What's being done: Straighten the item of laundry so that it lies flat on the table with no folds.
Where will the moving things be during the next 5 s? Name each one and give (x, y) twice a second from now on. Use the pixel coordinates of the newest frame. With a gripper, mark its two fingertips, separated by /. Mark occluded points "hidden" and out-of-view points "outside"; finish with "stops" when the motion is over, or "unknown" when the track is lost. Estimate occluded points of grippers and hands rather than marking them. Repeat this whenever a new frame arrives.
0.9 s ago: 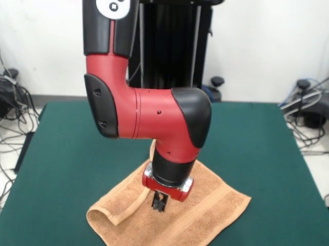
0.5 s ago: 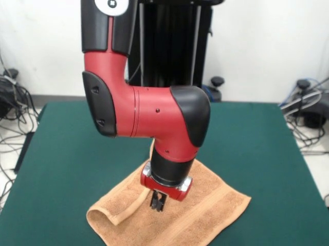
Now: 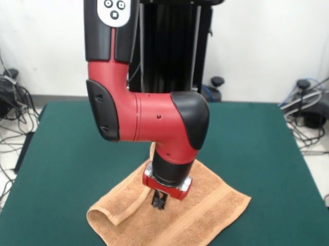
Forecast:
orange towel: (166, 206) (166, 206) (164, 206) (164, 206) (161, 205) (158, 204) (157, 203) (157, 202) (157, 202) (156, 201) (151, 195)
gripper: (157, 209)/(157, 209) (153, 208)/(153, 208) (145, 209)/(145, 209) (144, 210)/(144, 210) (138, 209)/(138, 209) (134, 206)/(134, 206) (136, 199)/(136, 199) (138, 196)/(138, 196) (137, 196)/(137, 196) (136, 194)/(136, 194) (129, 172)/(129, 172)

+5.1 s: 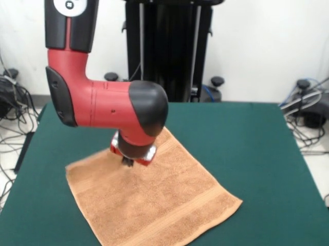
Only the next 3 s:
gripper: (126, 164)/(126, 164) (124, 150)/(124, 150) (131, 157)/(131, 157) (142, 145)/(142, 145) (109, 121)/(109, 121) (91, 113)/(91, 113) (93, 115)/(93, 115)

